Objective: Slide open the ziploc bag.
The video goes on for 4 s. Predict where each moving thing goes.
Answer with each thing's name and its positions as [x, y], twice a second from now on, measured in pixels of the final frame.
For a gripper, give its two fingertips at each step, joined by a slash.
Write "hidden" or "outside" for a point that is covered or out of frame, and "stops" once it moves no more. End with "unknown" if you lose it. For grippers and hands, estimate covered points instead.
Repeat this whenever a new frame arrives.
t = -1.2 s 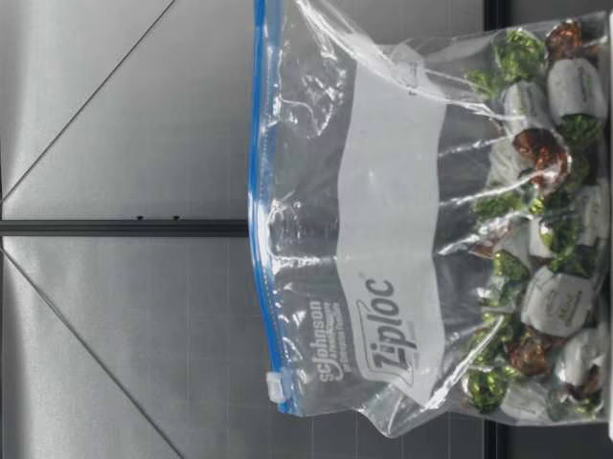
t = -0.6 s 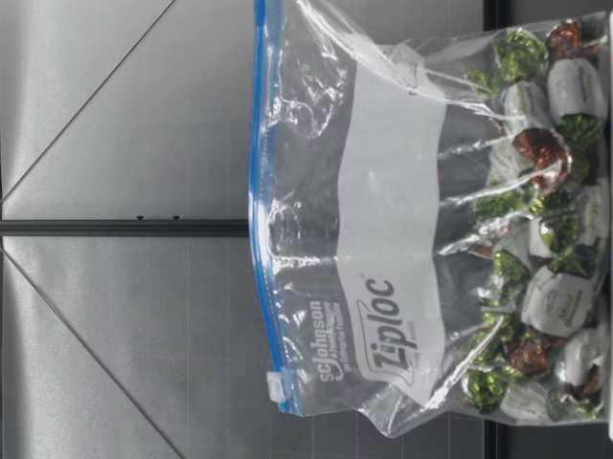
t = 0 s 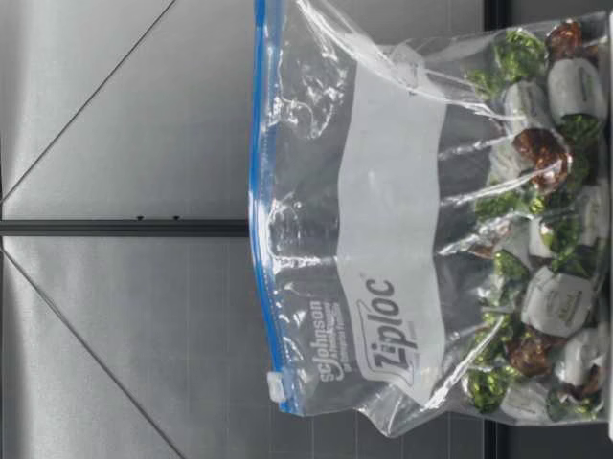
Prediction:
white zipper slider: [277, 386] [273, 387] [250, 393] [228, 396] [231, 399] [238, 336] [249, 229] [257, 113] [253, 47]
left gripper: outside outside [73, 327]/[97, 316] [196, 397]/[214, 381] [224, 399]/[232, 389] [242, 334]/[245, 327] [254, 224]/[257, 219] [262, 110]/[265, 106] [257, 44]/[260, 39]
right gripper: outside [312, 395]/[335, 404] [304, 388]/[309, 392] [282, 393]/[286, 397] [282, 394]/[286, 398] [291, 396]/[296, 400] [306, 398]/[311, 402] [316, 422]/[321, 426] [310, 420]/[314, 424]

